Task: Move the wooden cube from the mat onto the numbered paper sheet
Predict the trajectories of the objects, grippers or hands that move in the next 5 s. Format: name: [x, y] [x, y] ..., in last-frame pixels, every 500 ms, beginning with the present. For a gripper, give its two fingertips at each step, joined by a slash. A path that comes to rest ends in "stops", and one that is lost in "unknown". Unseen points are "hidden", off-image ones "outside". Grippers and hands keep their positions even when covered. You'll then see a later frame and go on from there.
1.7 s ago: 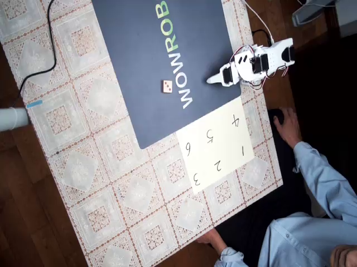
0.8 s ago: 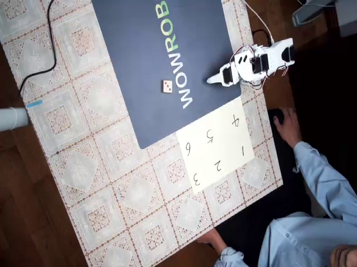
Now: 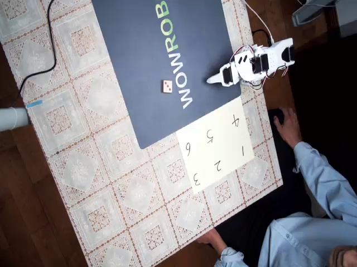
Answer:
wooden cube with red dots: [167, 86] [167, 86] [167, 86] [167, 86] [167, 86] [167, 86] [167, 86] [167, 86] [167, 86] hidden [178, 83]
gripper: [207, 81]/[207, 81] [207, 81]/[207, 81] [207, 81]/[207, 81] [207, 81]/[207, 81] [205, 76]/[202, 76] [183, 69]/[172, 66] [180, 83]/[165, 80] [175, 85]/[161, 84] [172, 86]/[161, 85] [172, 87]/[167, 87] [177, 77]/[173, 76]

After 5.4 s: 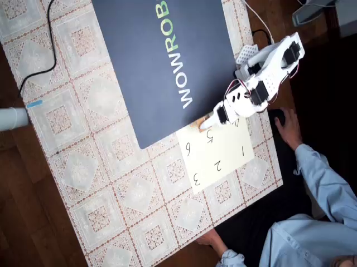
wooden cube with red dots: [204, 123] [202, 145] [201, 166] [199, 180] [199, 183] stops
gripper: [204, 121]/[201, 123] [209, 159]/[207, 164] [202, 174]/[199, 179] [202, 177]/[200, 183] [202, 175]/[198, 184] [206, 173]/[205, 176] [203, 115]/[203, 115] [212, 81]/[212, 81] [208, 76]/[208, 76] [206, 81]/[206, 81] [206, 81]/[206, 81]

